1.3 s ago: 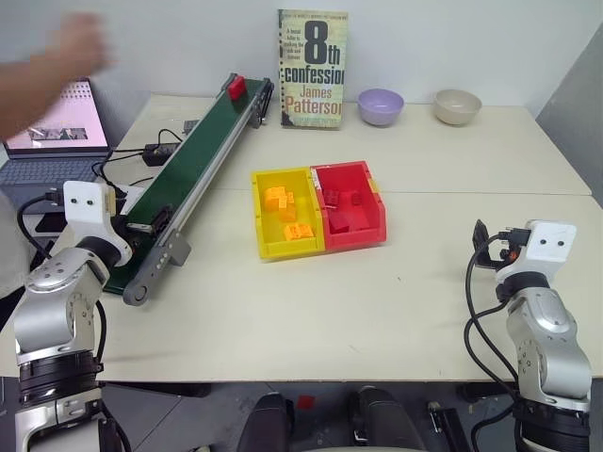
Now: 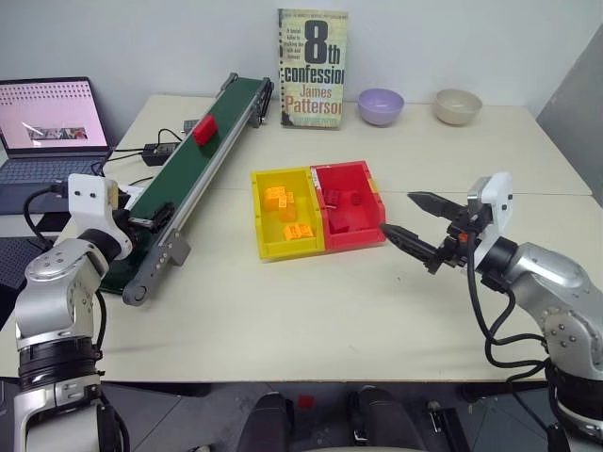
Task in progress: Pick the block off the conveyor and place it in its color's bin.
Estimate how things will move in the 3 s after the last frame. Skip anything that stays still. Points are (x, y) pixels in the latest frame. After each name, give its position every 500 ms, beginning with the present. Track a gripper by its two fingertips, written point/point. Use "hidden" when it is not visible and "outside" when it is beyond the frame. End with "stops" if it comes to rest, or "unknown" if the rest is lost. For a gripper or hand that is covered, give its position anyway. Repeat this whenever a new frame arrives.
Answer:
red block: (204, 130) (188, 151) (170, 175) (160, 184) (152, 188) (292, 148) (343, 170)
left gripper: (171, 204)/(124, 195) (177, 201)/(135, 192) (180, 199)/(142, 191) (174, 193)/(146, 187) (167, 186)/(149, 181) (309, 150)/(296, 140) (361, 173)/(350, 160)
right gripper: (380, 226)/(408, 195) (354, 238)/(375, 198) (351, 237)/(372, 198) (350, 234)/(373, 196) (350, 230)/(373, 193) (380, 222)/(419, 195) (377, 233)/(420, 211)

